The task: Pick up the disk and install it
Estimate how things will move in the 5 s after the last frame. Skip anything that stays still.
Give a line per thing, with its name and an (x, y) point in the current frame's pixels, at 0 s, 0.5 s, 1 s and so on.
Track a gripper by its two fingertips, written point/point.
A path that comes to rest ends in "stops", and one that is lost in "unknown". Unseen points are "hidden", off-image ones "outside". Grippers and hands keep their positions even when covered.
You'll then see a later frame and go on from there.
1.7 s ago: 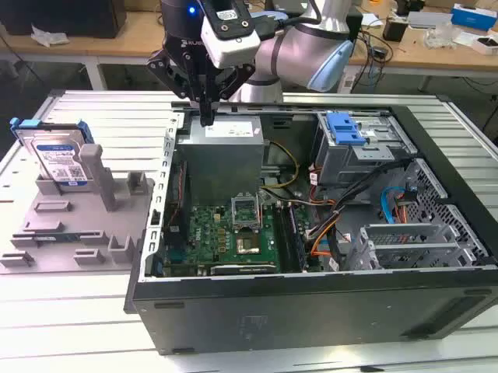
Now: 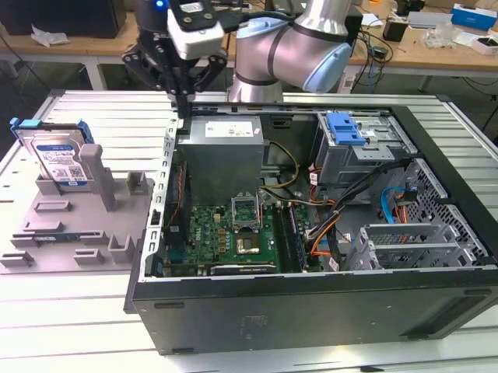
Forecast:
gripper: (187, 116)/(186, 116) (160, 113)/(160, 113) (134, 110)/(134, 110) (120, 109)/(119, 109) (105, 108)/(104, 108) (91, 107)/(91, 107) (77, 106)/(77, 106) (64, 104)/(64, 104) (58, 104)/(57, 104) stops

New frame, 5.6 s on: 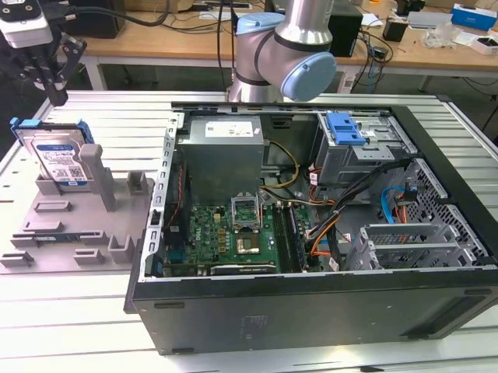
gripper: (57, 104)/(57, 104) (56, 104)/(56, 104) (55, 104)/(55, 104) (55, 104)/(54, 104) (54, 105)/(53, 105) (53, 105)/(52, 105) (61, 103)/(44, 109) (65, 99)/(37, 111) (64, 99)/(37, 112) stops

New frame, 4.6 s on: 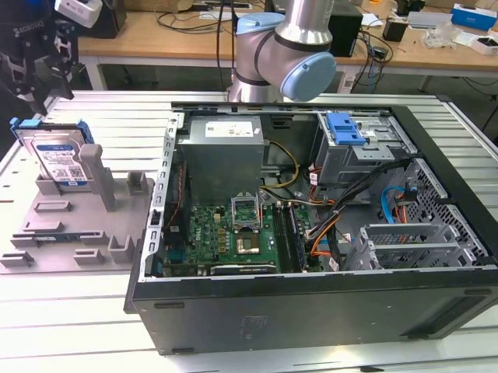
gripper: (63, 99)/(38, 113) (62, 100)/(41, 115) (65, 100)/(46, 116) (66, 98)/(49, 113) (67, 95)/(52, 111) (57, 97)/(44, 113) (41, 99)/(27, 115) (36, 101)/(23, 116) (32, 104)/(19, 119) (34, 109)/(22, 125) (34, 113)/(23, 129)

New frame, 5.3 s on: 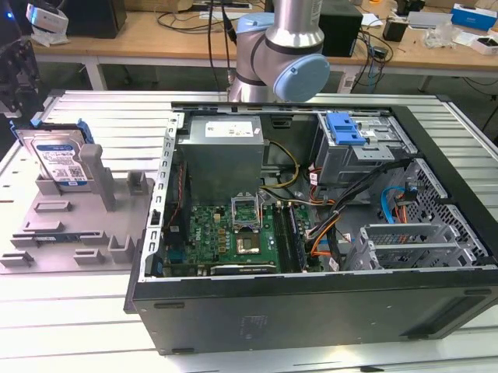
gripper: (34, 113)/(23, 129) (34, 114)/(24, 130) (34, 117)/(24, 133) (35, 119)/(24, 135) (35, 121)/(24, 137) (35, 123)/(25, 139) (37, 126)/(26, 142) (38, 128)/(28, 144) (39, 129)/(29, 146) (39, 134)/(32, 146) (39, 136)/(33, 147)

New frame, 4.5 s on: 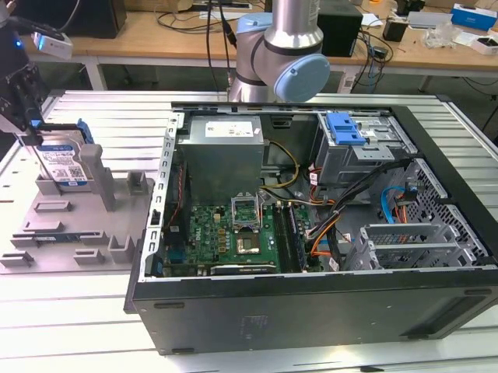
hard disk in blue caddy: (60, 158) (60, 158) (60, 158) (60, 158) (60, 157) (59, 155) (58, 153) (58, 150) (57, 148) (51, 136) (43, 115)
gripper: (39, 134)/(32, 146) (39, 136)/(33, 147) (40, 137)/(33, 148) (40, 137)/(33, 148) (39, 137)/(33, 148) (39, 138)/(33, 148) (39, 138)/(33, 148) (39, 137)/(33, 147) (34, 128)/(28, 138) (27, 115)/(20, 124) (16, 91)/(8, 101)

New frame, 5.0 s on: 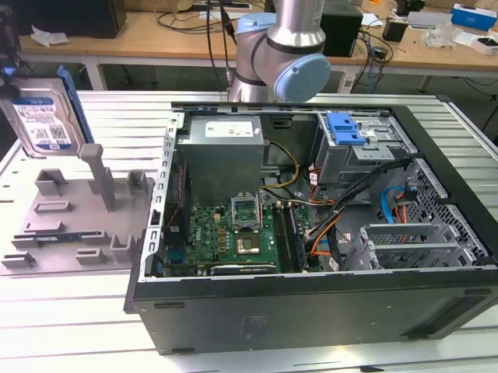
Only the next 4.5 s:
hard disk in blue caddy: (43, 115) (36, 98) (30, 78) (23, 52) (23, 48) (27, 49) (37, 55) (47, 59) (65, 64) (92, 70)
gripper: (16, 91)/(8, 101) (7, 72)/outside outside outside outside outside (1, 18)/outside (8, 22)/outside (25, 26)/(16, 36) (55, 33)/(47, 43)

